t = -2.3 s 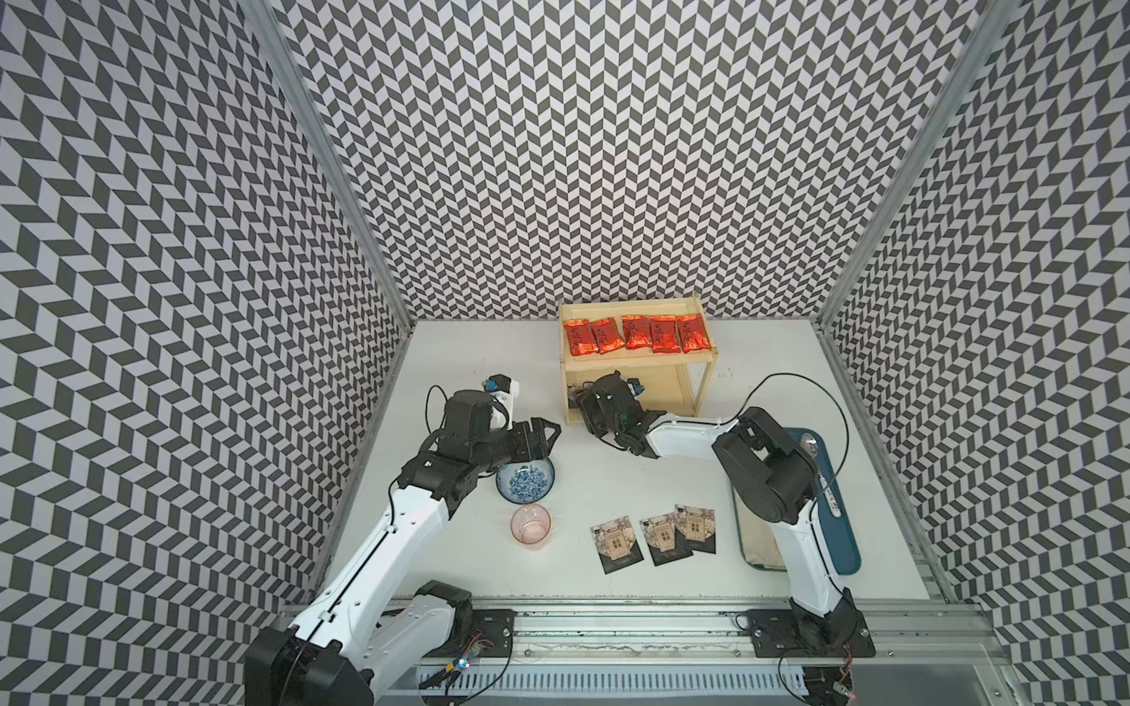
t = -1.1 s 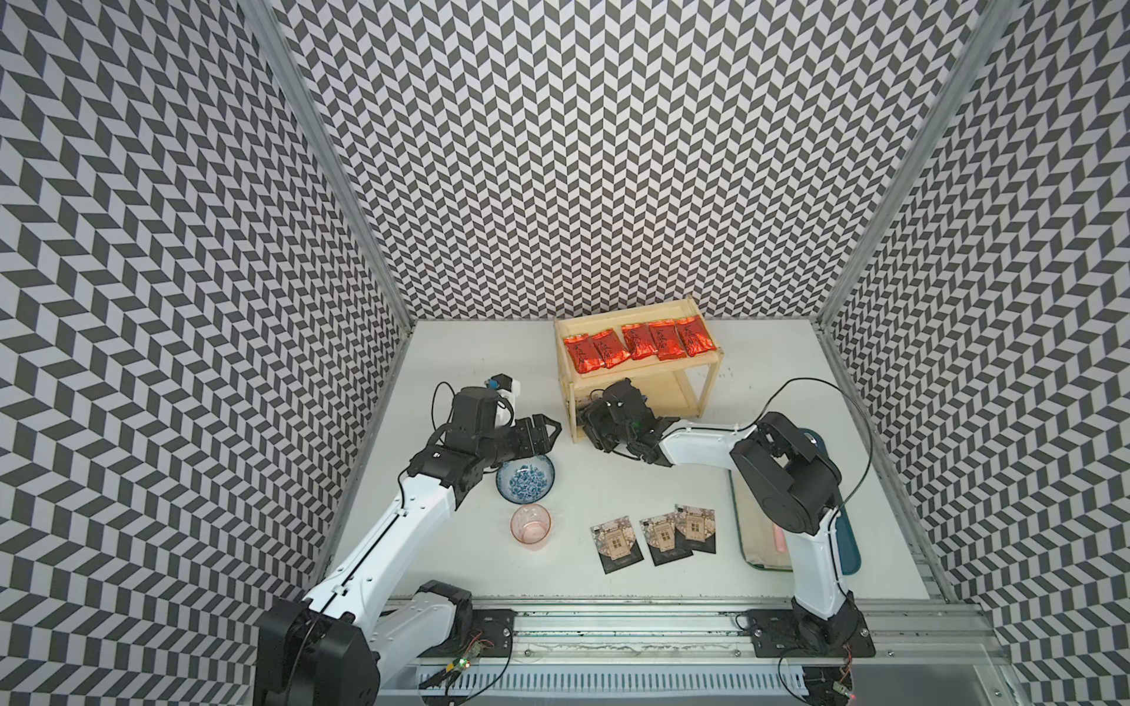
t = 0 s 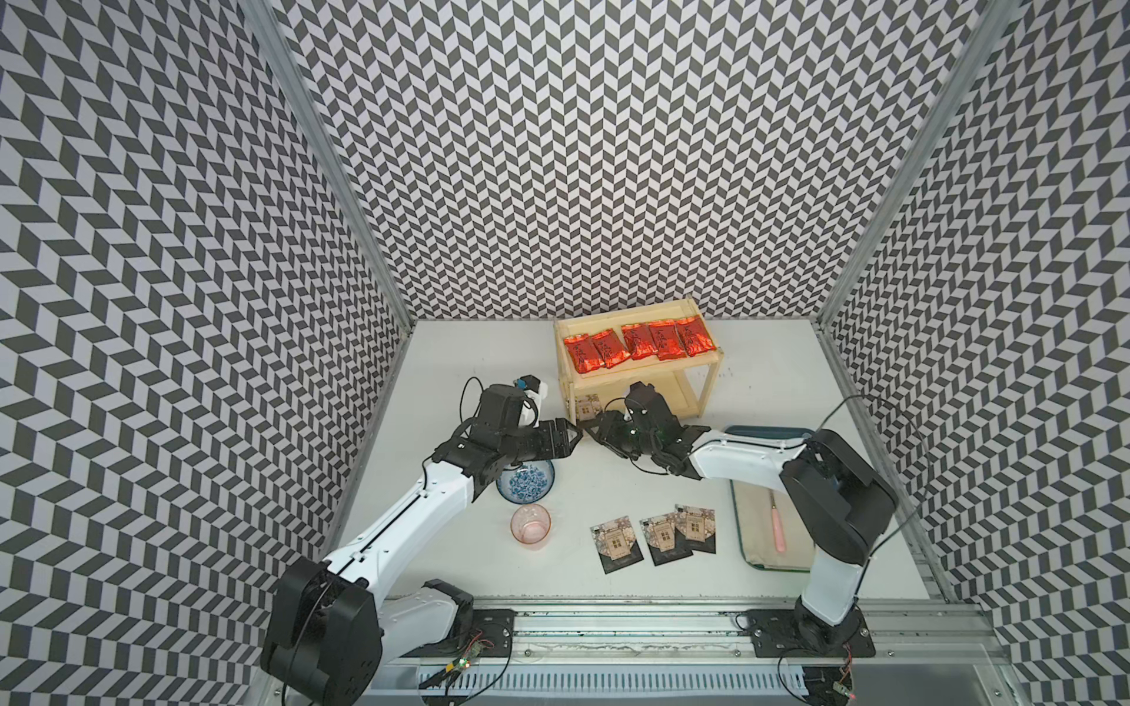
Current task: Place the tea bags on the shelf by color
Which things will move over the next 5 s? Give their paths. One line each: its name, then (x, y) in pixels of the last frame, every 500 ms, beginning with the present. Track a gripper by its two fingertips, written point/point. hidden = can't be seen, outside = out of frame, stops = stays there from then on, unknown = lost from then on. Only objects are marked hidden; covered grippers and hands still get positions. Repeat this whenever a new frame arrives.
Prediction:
black and tan tea bag: (616, 544) (616, 544) (616, 544) (615, 537) (609, 509) (609, 503) (611, 503) (611, 503) (611, 501) (620, 494) (618, 480)
left gripper: (581, 431)/(577, 439) (579, 399)/(577, 408) (577, 385)/(576, 394) (580, 414)/(577, 421) (595, 459)/(593, 466) (608, 481)/(606, 490) (609, 485)/(606, 494) (609, 489)/(606, 496) (609, 489)/(606, 496) (606, 457)/(602, 464) (611, 458)/(608, 464)
right gripper: (586, 429)/(591, 420) (604, 466)/(606, 461) (614, 533)/(620, 524) (620, 542)/(624, 533) (615, 505)/(619, 498) (619, 479)/(622, 472) (623, 508)/(627, 501) (623, 505)/(627, 499) (618, 503)/(620, 499) (632, 498)/(632, 494) (630, 484)/(630, 480)

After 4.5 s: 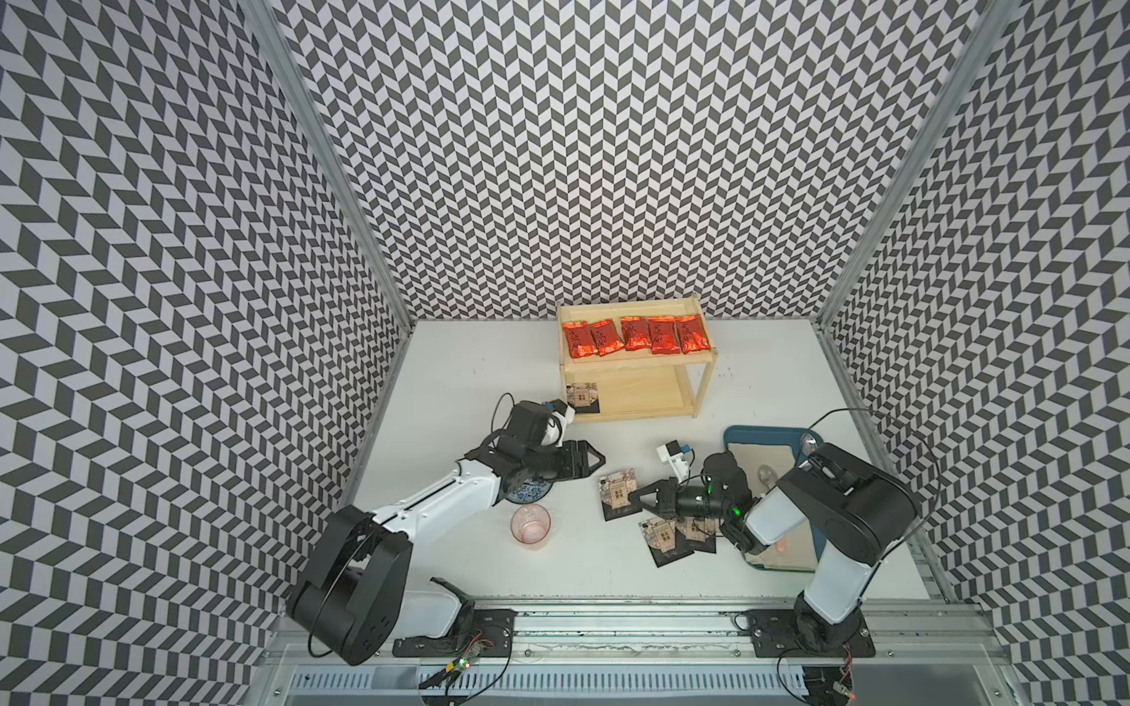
black and tan tea bag: (620, 494) (618, 480) (618, 473) (618, 471) (626, 445) (630, 429) (629, 423) (629, 420) (627, 418) (621, 407) (616, 399)
left gripper: (606, 457)/(602, 464) (611, 458)/(608, 464) (610, 457)/(609, 462) (606, 454)/(606, 457) (612, 428)/(612, 432) (616, 413)/(616, 417) (615, 409)/(615, 412) (613, 406)/(613, 410) (596, 402)/(593, 411) (572, 404)/(567, 416) (572, 415)/(569, 424)
right gripper: (632, 498)/(632, 494) (630, 484)/(630, 480) (631, 477)/(631, 472) (634, 475)/(636, 468) (653, 457)/(654, 448) (655, 445)/(659, 436) (643, 440)/(650, 430) (638, 439)/(647, 430) (635, 434)/(641, 429) (630, 424)/(634, 420) (623, 415)/(627, 411)

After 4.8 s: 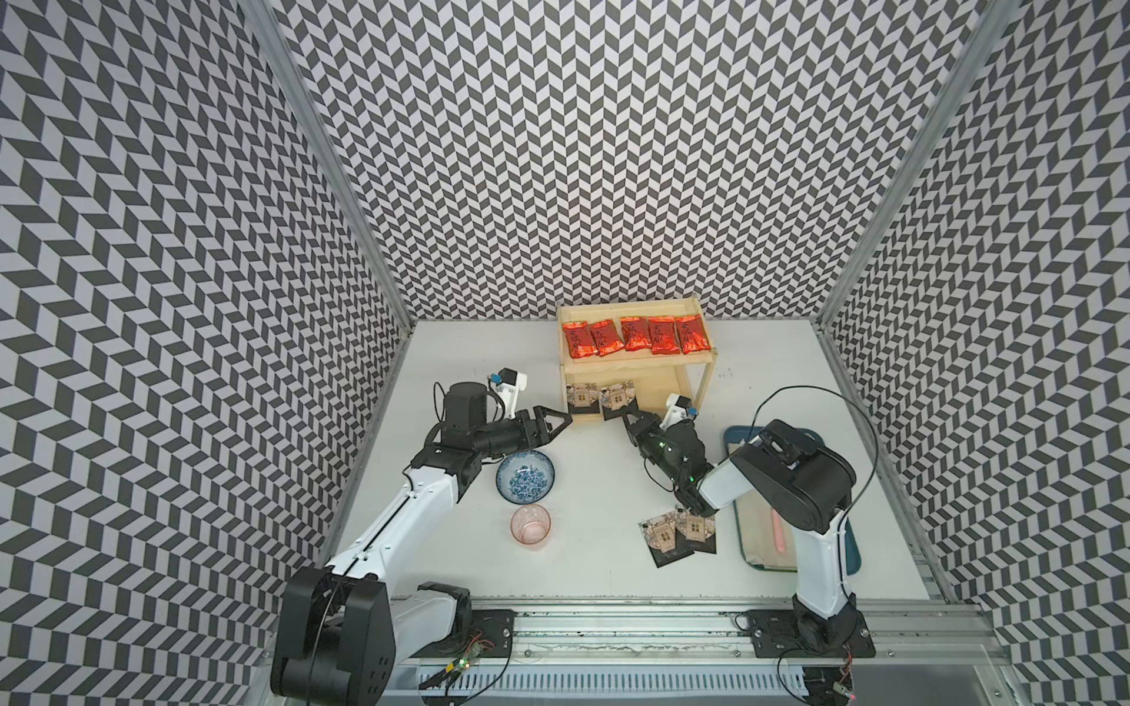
left gripper: (572, 415)/(569, 424) (572, 416)/(569, 424) (572, 417)/(569, 424) (572, 417)/(569, 424) (572, 417)/(569, 424) (580, 424)/(576, 432) (593, 438)/(590, 445) (616, 463)/(613, 470) (633, 491)/(631, 498) (636, 506)/(634, 513) (640, 508)/(638, 514)
right gripper: (625, 417)/(629, 413) (620, 412)/(624, 408) (615, 407)/(619, 403) (611, 403)/(615, 398) (606, 399)/(611, 392) (613, 433)/(618, 424) (625, 489)/(631, 482) (650, 531)/(656, 523) (661, 543)/(666, 534) (656, 533)/(661, 524) (657, 530)/(662, 521)

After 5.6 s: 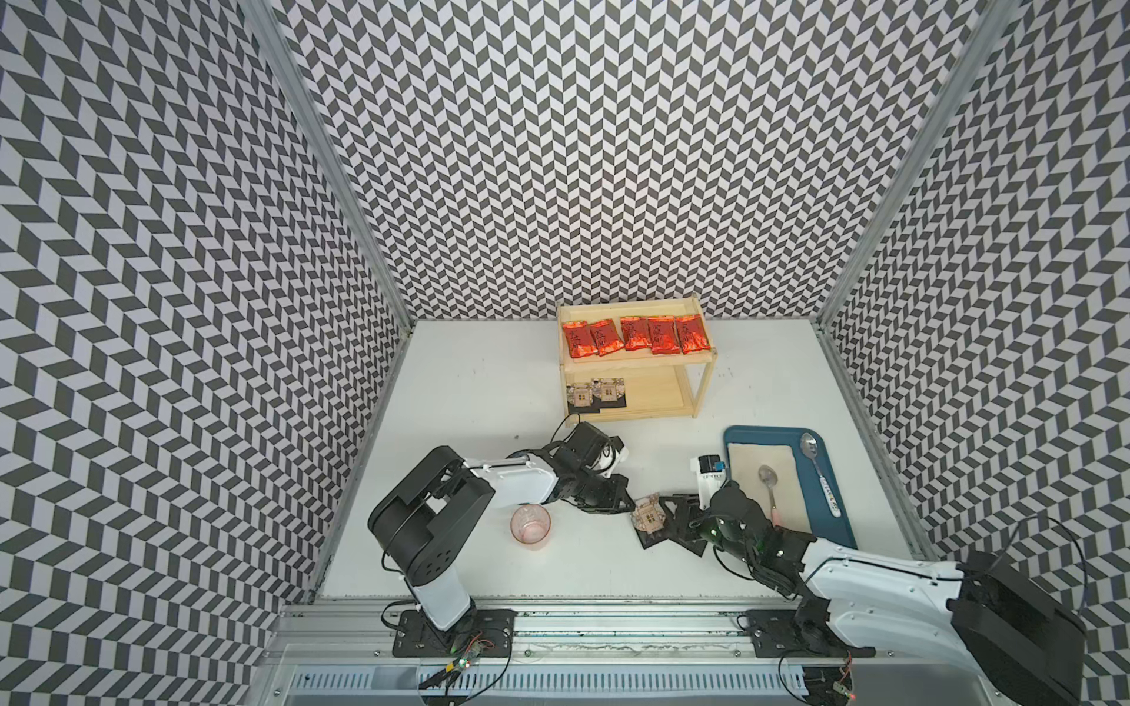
black and tan tea bag: (652, 521) (646, 492) (637, 473) (641, 457) (644, 441) stops
left gripper: (636, 505)/(634, 508) (634, 478)/(634, 482) (629, 461)/(627, 464) (628, 445)/(627, 448) (627, 429)/(627, 432) (624, 426)/(624, 430) stops
right gripper: (662, 514)/(660, 499) (653, 466)/(653, 457) (653, 468)/(655, 461) (657, 465)/(660, 456) (660, 462)/(666, 452) (649, 462)/(658, 454) (647, 464)/(657, 454) (650, 462)/(661, 451) (653, 459)/(663, 447) stops

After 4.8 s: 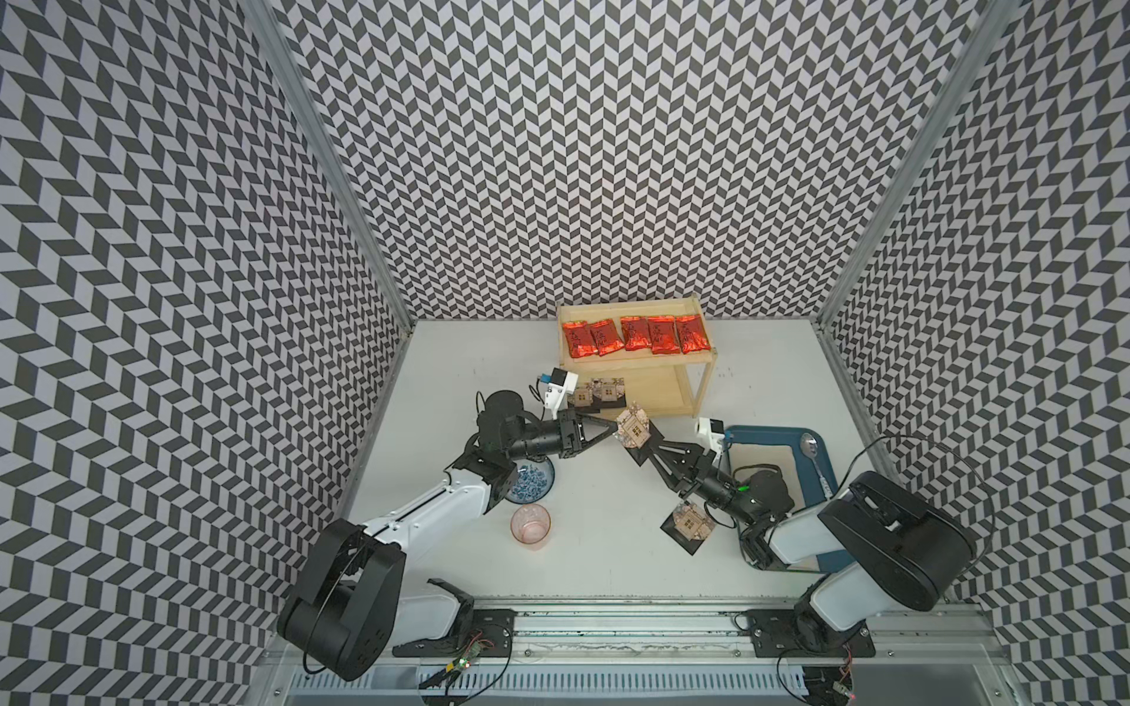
black and tan tea bag: (639, 434) (640, 434) (641, 425) (642, 411) (642, 396) (642, 388) (641, 385) (638, 388) stops
left gripper: (620, 424)/(620, 427) (618, 425)/(617, 430) (612, 427)/(610, 432) (601, 429)/(599, 435) (590, 431)/(589, 438) stops
right gripper: (650, 452)/(657, 441) (652, 449)/(658, 443) (652, 439)/(657, 435) (650, 425)/(655, 420) (647, 410)/(652, 406) (645, 402)/(650, 399) (643, 399)/(648, 396) (642, 403)/(648, 397) (637, 401)/(644, 394) (632, 399)/(639, 391) (628, 422)/(633, 414)

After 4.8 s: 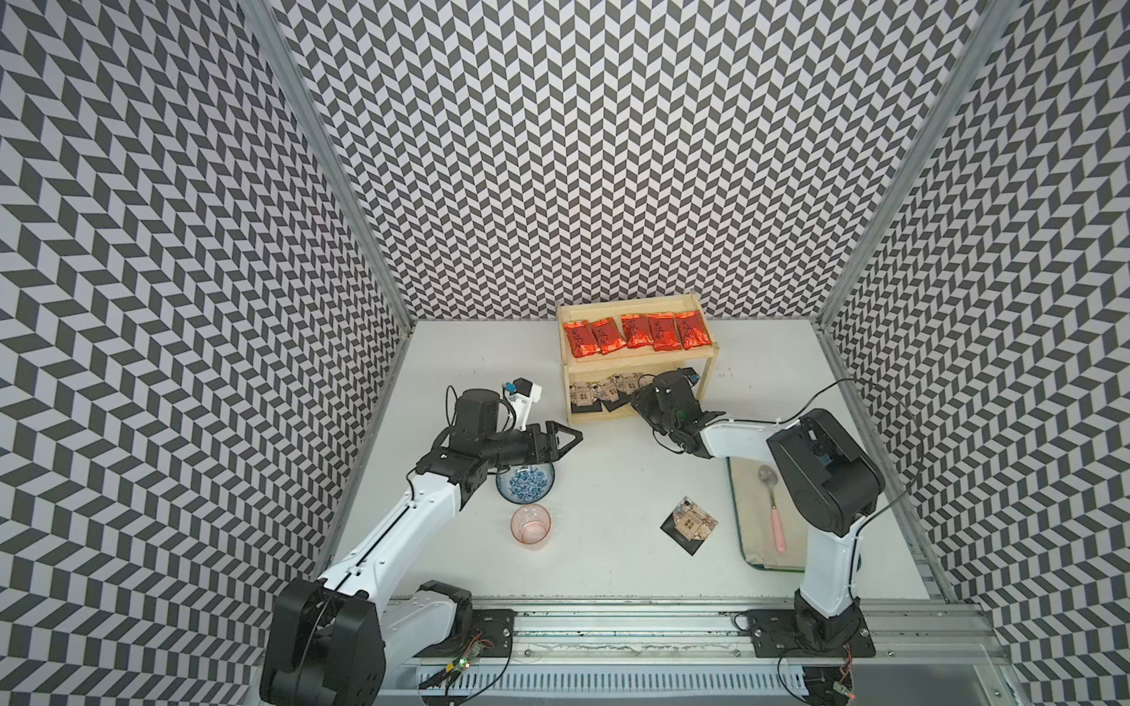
black and tan tea bag: (689, 526) (689, 526) (689, 526) (689, 525) (688, 520) (682, 515) (670, 510) (656, 496) (638, 447) (639, 427) (637, 426)
left gripper: (583, 432)/(581, 439) (590, 436)/(588, 445) (655, 498)/(652, 507) (673, 505)/(670, 514) (677, 504)/(674, 511) (675, 502)/(672, 507) (659, 499)/(657, 503) (642, 486)/(641, 490) (626, 442)/(626, 446) (624, 425)/(624, 429) (621, 425)/(620, 430)
right gripper: (630, 401)/(637, 392) (623, 454)/(627, 447) (690, 533)/(696, 524) (691, 531)/(696, 522) (692, 526)/(697, 519) (691, 517)/(694, 509) (689, 506)/(691, 498) (684, 494)/(686, 486) (668, 479)/(672, 473) (655, 473)/(659, 463) (644, 455)/(651, 446)

